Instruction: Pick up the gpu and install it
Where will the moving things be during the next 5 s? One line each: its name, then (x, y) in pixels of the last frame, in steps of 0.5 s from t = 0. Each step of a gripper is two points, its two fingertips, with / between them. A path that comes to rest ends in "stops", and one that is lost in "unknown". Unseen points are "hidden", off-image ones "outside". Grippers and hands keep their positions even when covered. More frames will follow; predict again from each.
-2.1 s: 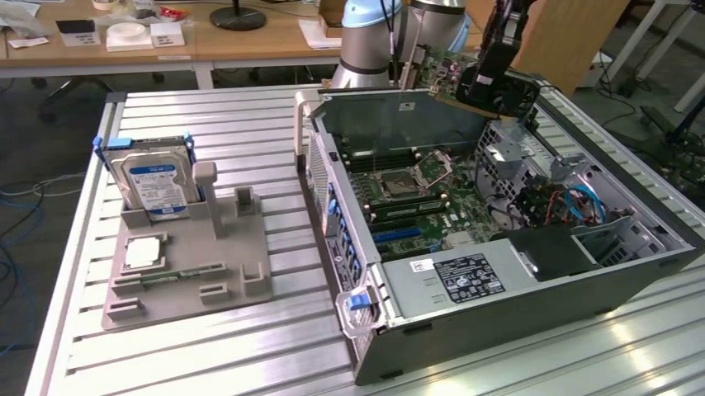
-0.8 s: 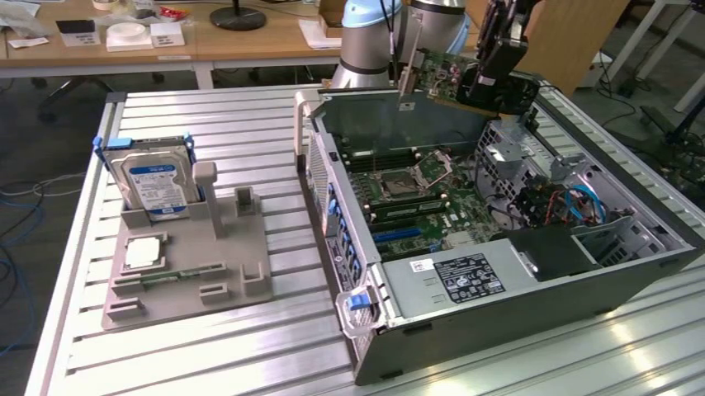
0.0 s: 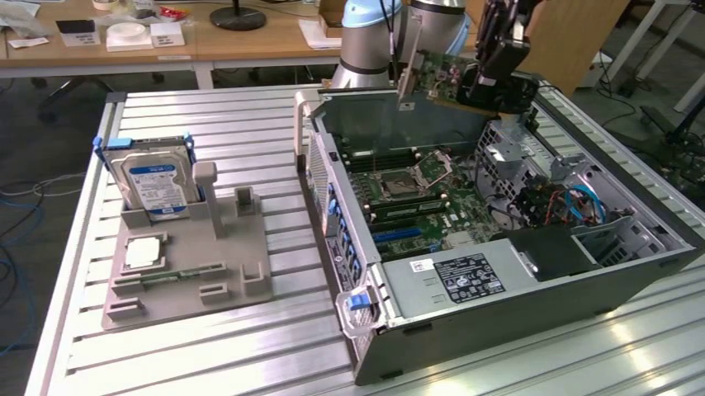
graphics card: (469, 84) (468, 84) (467, 85) (465, 87) (465, 89) (462, 93) (457, 99) (453, 105) (448, 111) (445, 116) (442, 121)
black robot gripper: (481, 99)/(484, 91) (482, 100)/(483, 92) (483, 100)/(482, 92) (484, 101)/(481, 94) (485, 102)/(481, 94) (483, 106)/(478, 98) (477, 112)/(473, 104) (472, 117)/(468, 110) (467, 123)/(463, 115) (463, 128)/(459, 120) (460, 132)/(456, 125)

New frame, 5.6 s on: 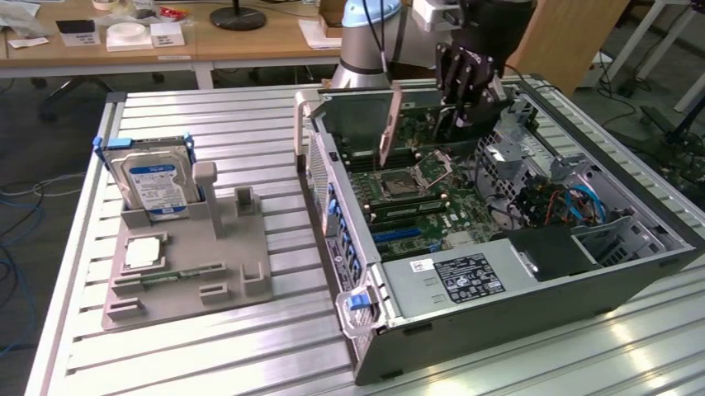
graphics card: (438, 126) (437, 131) (435, 135) (434, 142) (429, 148) (424, 154) (420, 160) (420, 164) (421, 168) (421, 172) (420, 178)
black robot gripper: (456, 137)/(452, 130) (455, 142)/(450, 134) (453, 146)/(449, 139) (451, 153)/(446, 145) (445, 159)/(441, 151) (440, 165)/(436, 157) (434, 169)/(431, 162) (434, 174)/(431, 166) (435, 179)/(432, 171) (434, 183)/(431, 176) (433, 189)/(430, 181)

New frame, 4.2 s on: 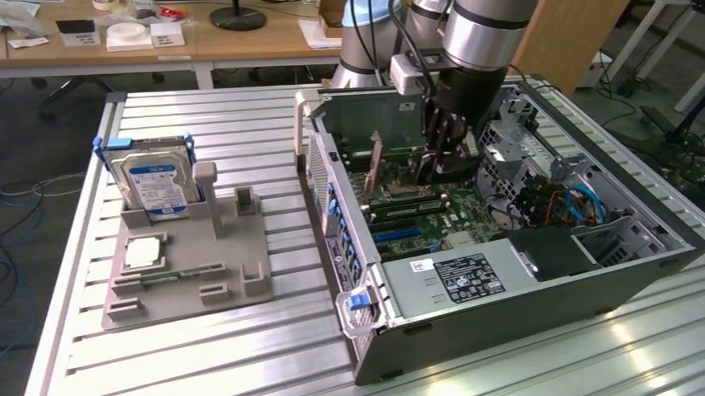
graphics card: (421, 169) (420, 175) (420, 180) (420, 185) (418, 189) (415, 193) (411, 197) (408, 201) (405, 205) (404, 208) (402, 212)
black robot gripper: (435, 180)/(432, 173) (434, 186)/(431, 178) (433, 191)/(430, 183) (432, 196)/(428, 188) (430, 199)/(427, 191) (427, 203)/(424, 195) (423, 206)/(420, 199) (420, 210)/(417, 202) (417, 213)/(414, 205) (415, 216)/(412, 209) (413, 220)/(411, 212)

